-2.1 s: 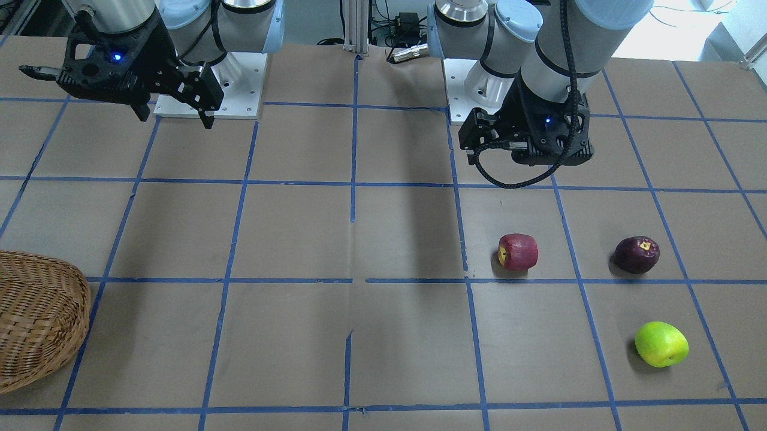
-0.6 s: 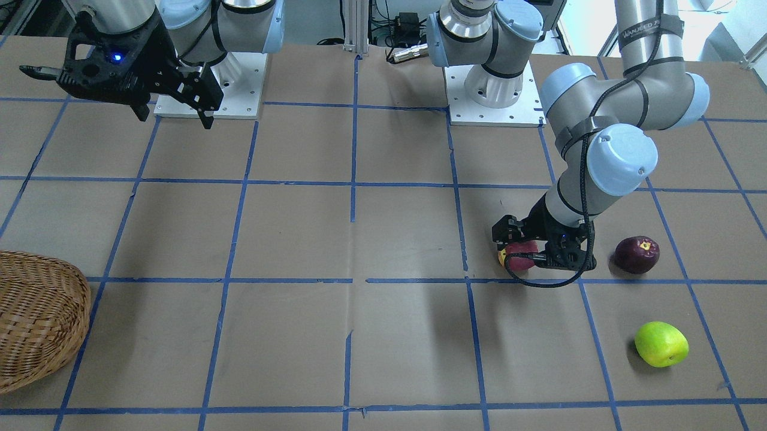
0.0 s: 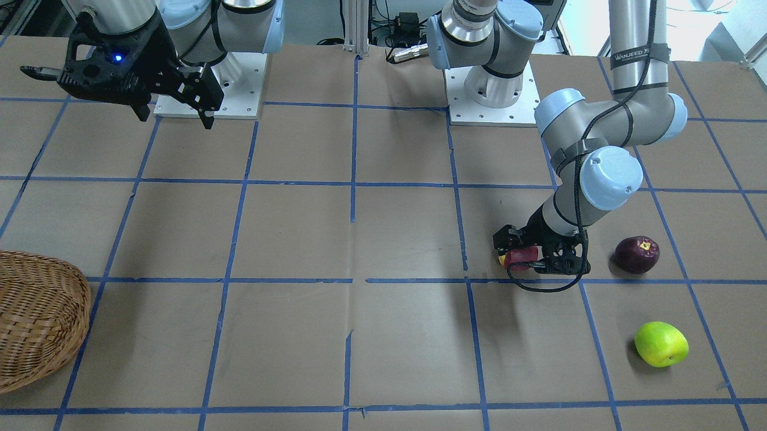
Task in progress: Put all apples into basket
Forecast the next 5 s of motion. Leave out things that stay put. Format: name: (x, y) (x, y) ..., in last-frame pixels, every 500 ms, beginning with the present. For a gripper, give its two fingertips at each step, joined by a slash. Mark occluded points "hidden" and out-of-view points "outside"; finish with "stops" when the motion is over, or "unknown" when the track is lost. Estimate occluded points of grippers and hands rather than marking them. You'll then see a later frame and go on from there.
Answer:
red apple: (518, 251) (467, 246) (416, 241) (365, 236) (324, 240) (292, 243) (287, 244) (281, 245) stops
robot's left gripper: (541, 253)/(500, 252) (534, 252)/(498, 252) (492, 244)/(462, 244) (387, 233)/(356, 232) (337, 234)/(304, 233) (353, 233)/(309, 232) (463, 235)/(416, 231) (588, 242)/(543, 239) (658, 253)/(614, 243) (679, 255)/(636, 246) (670, 258)/(629, 248)
robot's right gripper: (209, 126)/(150, 119) (209, 126)/(150, 119) (208, 126)/(149, 119) (208, 127)/(149, 120) (207, 131)/(148, 124) (205, 138)/(147, 130) (194, 169)/(140, 159) (232, 216)/(183, 205) (270, 244)/(226, 232) (284, 251)/(242, 240) (294, 254)/(253, 243)

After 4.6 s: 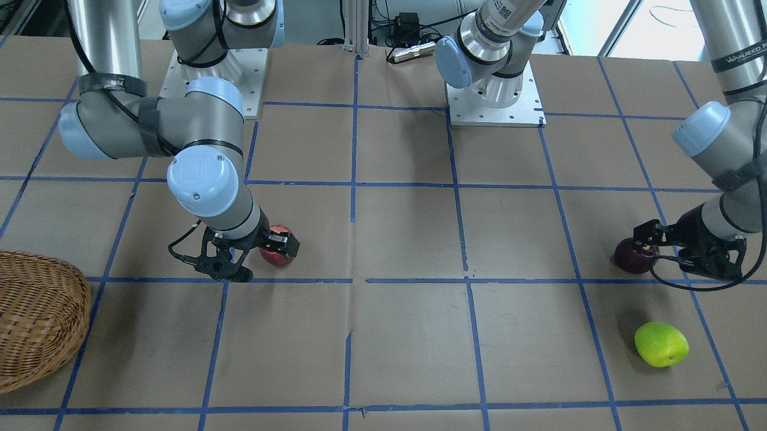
red apple: (278, 245) (278, 245) (250, 248) (164, 258) (78, 267) (13, 274) hidden hidden hidden hidden hidden
dark purple-red apple: (636, 254) (636, 254) (617, 252) (557, 246) (497, 240) (441, 239) (397, 253) (353, 267) (342, 273) stops
robot's left gripper: (677, 256)/(635, 246) (668, 258)/(627, 248) (660, 258)/(622, 248) (665, 257)/(629, 248) (589, 244)/(549, 236) (446, 225)/(407, 228) (373, 225)/(336, 231) (369, 231)/(326, 237) (462, 241)/(415, 247) (607, 270)/(559, 270) (664, 301)/(617, 300)
robot's right gripper: (285, 252)/(244, 241) (295, 252)/(254, 242) (296, 249)/(258, 239) (289, 250)/(256, 242) (182, 270)/(142, 258) (12, 274)/outside outside outside outside outside (153, 295)/(104, 276)

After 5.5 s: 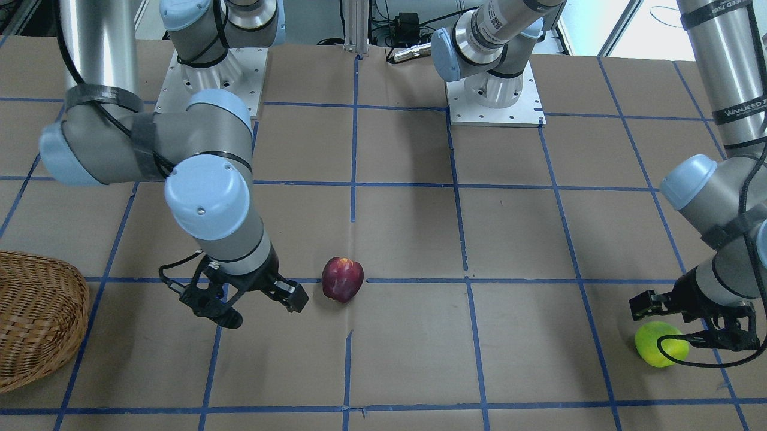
dark purple-red apple: (343, 278) (343, 278) (343, 278) (328, 278) (241, 280) (155, 281) (105, 287) (56, 293) (7, 299) (1, 295) (0, 290)
green apple: (660, 344) (661, 344) (663, 346) (652, 341) (576, 303) (500, 266) (443, 263) (388, 262) (332, 260) (326, 259) (326, 257)
robot's left gripper: (682, 318)/(635, 316) (679, 332)/(634, 330) (685, 345)/(640, 342) (686, 345)/(644, 342) (629, 312)/(589, 309) (521, 265)/(480, 262) (392, 237)/(352, 244) (349, 242)/(311, 249) (356, 245)/(312, 252) (405, 256)/(358, 261) (511, 249)/(461, 249)
robot's right gripper: (289, 304)/(248, 281) (342, 300)/(304, 277) (355, 295)/(319, 274) (363, 290)/(328, 270) (351, 291)/(317, 272) (188, 294)/(148, 276) (39, 295)/outside outside outside outside (92, 272)/(34, 260)

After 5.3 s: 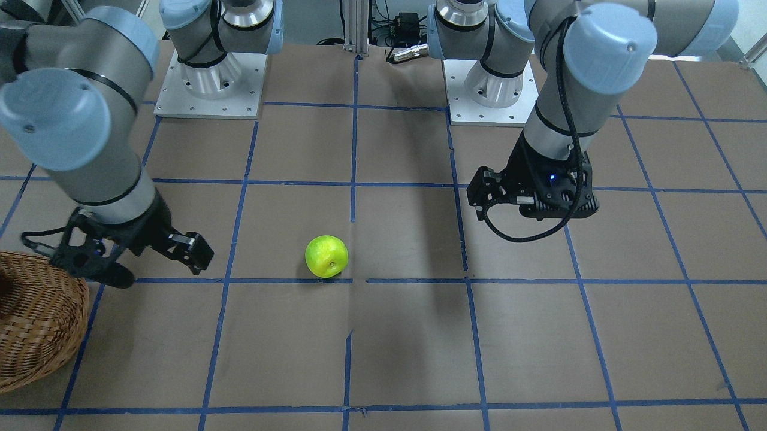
green apple: (326, 256) (326, 256) (326, 256) (326, 256) (326, 256) (326, 256) (325, 257) (314, 260) (303, 263) (283, 267) (114, 283)
robot's left gripper: (534, 217)/(481, 217) (549, 185)/(493, 185) stops
robot's right gripper: (198, 268)/(145, 250) (299, 277)/(257, 253) (330, 274)/(294, 250) (345, 265)/(303, 252) (349, 258)/(305, 256) (353, 249)/(310, 251) (345, 248)/(302, 252) (345, 249)/(303, 254) (343, 256)/(303, 261) (306, 260)/(260, 261) (122, 269)/(64, 262)

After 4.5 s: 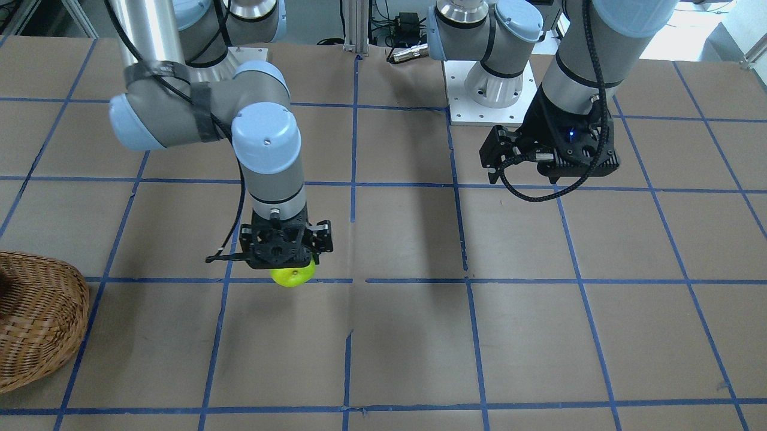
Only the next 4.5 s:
green apple: (292, 266) (123, 282) (8, 297) (7, 307) (6, 317) (5, 325) stops
robot's right gripper: (311, 260)/(266, 262) (132, 267)/(74, 261) (13, 299)/outside (15, 316)/outside (15, 326)/outside (6, 303)/outside (34, 225)/outside (132, 164)/(71, 156) (201, 148)/(140, 143) (212, 144)/(152, 140)

